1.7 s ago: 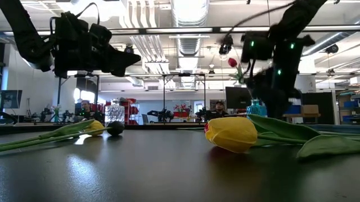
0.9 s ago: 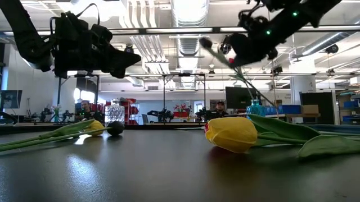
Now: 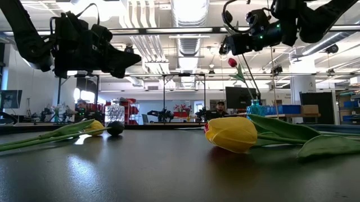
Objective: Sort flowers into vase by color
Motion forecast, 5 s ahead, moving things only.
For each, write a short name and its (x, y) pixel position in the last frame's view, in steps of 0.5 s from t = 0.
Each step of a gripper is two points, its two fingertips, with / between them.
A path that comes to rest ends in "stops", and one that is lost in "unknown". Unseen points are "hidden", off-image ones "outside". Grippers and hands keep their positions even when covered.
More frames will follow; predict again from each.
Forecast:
black tulip with leaves: (238, 44) (241, 45) (239, 55) (243, 62) (246, 71) (248, 76) (247, 76) (244, 75) stops
left gripper: (141, 58)/(139, 57) (141, 58)/(139, 57) (141, 58)/(139, 57) (141, 58)/(139, 57) (141, 58)/(139, 57) (141, 58)/(139, 57) (141, 58)/(139, 57) (141, 58)/(139, 57) (141, 59)/(139, 58) (139, 63)/(137, 61) (133, 70)/(131, 68)
right gripper: (229, 44)/(232, 42) (233, 47)/(236, 46) (231, 59)/(234, 57) (233, 64)/(236, 63) (236, 73)/(239, 71) (237, 78)/(240, 76) (235, 80)/(241, 79) (235, 71)/(244, 69) (238, 62)/(249, 61) (252, 72)/(259, 70) (294, 102)/(298, 99)

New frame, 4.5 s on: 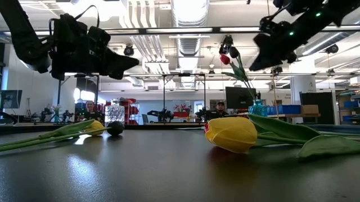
red tulip: (264, 135) (264, 135) (257, 122) (250, 108) (254, 69) (265, 16) (254, 27) (243, 38) (237, 48) (241, 56) (248, 60)
left gripper: (139, 62)/(137, 61) (133, 70)/(131, 68) (133, 70)/(131, 68) (133, 70)/(131, 68) (133, 69)/(132, 67) (134, 67)/(133, 66) stops
right gripper: (249, 70)/(256, 68) (291, 100)/(296, 97) (279, 104)/(283, 102) (263, 107)/(267, 106) (256, 71)/(261, 71) (257, 14)/(261, 12) (247, 27)/(250, 25) (236, 39)/(240, 38) (231, 50)/(234, 48) (236, 57)/(239, 56) (241, 62)/(244, 60)

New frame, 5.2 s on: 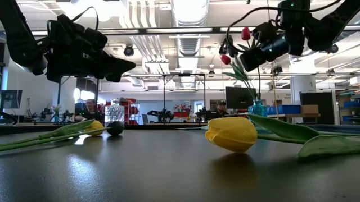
red tulip: (253, 61) (253, 63) (252, 65) (251, 67) (249, 68) (246, 70) stops
black tulip with bare stem: (70, 135) (70, 135) (70, 135) (70, 135) (70, 135) (70, 135) (70, 135) (70, 135) (77, 133) (105, 99) (140, 50)
left gripper: (136, 66)/(134, 65) (136, 66)/(134, 65) (136, 66)/(134, 65) (136, 66)/(134, 65) (122, 75)/(120, 73) (109, 84)/(105, 82) (106, 104)/(98, 100) (103, 125)/(91, 118) (106, 132)/(99, 128) (136, 88)/(133, 86) (157, 23)/(154, 23)
right gripper: (244, 63)/(247, 62) (242, 62)/(249, 60) (241, 60)/(251, 58) (240, 58)/(253, 57) (243, 52)/(255, 53) (246, 47)/(257, 49) (247, 42)/(257, 42) (247, 37)/(257, 35) (247, 35)/(256, 33) (245, 30)/(254, 28) (221, 11)/(231, 12)

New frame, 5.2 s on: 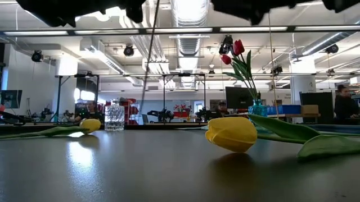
black tulip with bare stem: (153, 31) (168, 20) (172, 14) (193, 16) (238, 22) (256, 31) (250, 46) (251, 46) (252, 46) (252, 48) (250, 55)
left gripper: (160, 0)/(156, 0) (171, 0)/(168, 0) (173, 0)/(170, 0) (175, 0)/(160, 0) (157, 38)/(154, 34) (153, 42)/(151, 39) stops
right gripper: (206, 0)/(215, 3) (170, 0)/(181, 0) (171, 0)/(175, 0) (188, 0)/(192, 0) (230, 11)/(234, 10) (246, 13)/(250, 12) (239, 33)/(243, 31) (240, 32)/(243, 30) (240, 31)/(244, 29) (240, 32)/(244, 31) (237, 43)/(241, 42)

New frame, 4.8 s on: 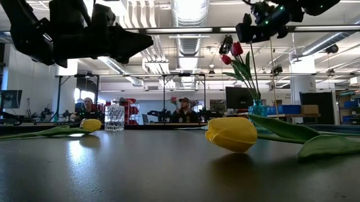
black tulip with bare stem: (252, 50) (246, 61) (250, 66) (249, 66) stops
right gripper: (240, 35)/(244, 34) (232, 54)/(236, 53) (235, 57)/(238, 56) (235, 56)/(239, 54) (235, 54)/(240, 53) (236, 50)/(246, 50) (244, 36)/(254, 39) (250, 38)/(256, 50) (247, 45)/(253, 54) (245, 52)/(250, 58) (243, 58)/(247, 61)

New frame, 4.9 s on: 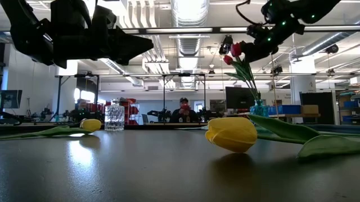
black tulip with leaves: (244, 75) (244, 75) (253, 76) (259, 75) stops
red tulip: (241, 77) (241, 77) (251, 78) (258, 78) stops
red tulip: (245, 71) (245, 71) (252, 73) (256, 73) stops
black tulip with bare stem: (247, 67) (247, 67) (250, 70) (256, 71) (259, 70) (259, 68) (260, 68) stops
blue glass vase: (259, 116) (259, 116) (269, 116) (274, 116) stops
left gripper: (154, 45)/(151, 42) (154, 45)/(151, 42) (154, 45)/(151, 42) (154, 45)/(151, 42) (154, 45)/(151, 42) (154, 45)/(151, 42) (154, 45)/(151, 42) (154, 45)/(151, 42) (154, 45)/(151, 42) (154, 45)/(151, 42) (150, 74)/(148, 72)
right gripper: (242, 58)/(247, 61) (245, 61)/(247, 62) (246, 63)/(249, 65) (247, 63)/(251, 65) (248, 63)/(253, 67) (248, 62)/(255, 75) (250, 57)/(257, 72) (252, 52)/(260, 67) (259, 42)/(264, 60) (274, 25)/(269, 49) (262, 49)/(264, 47)

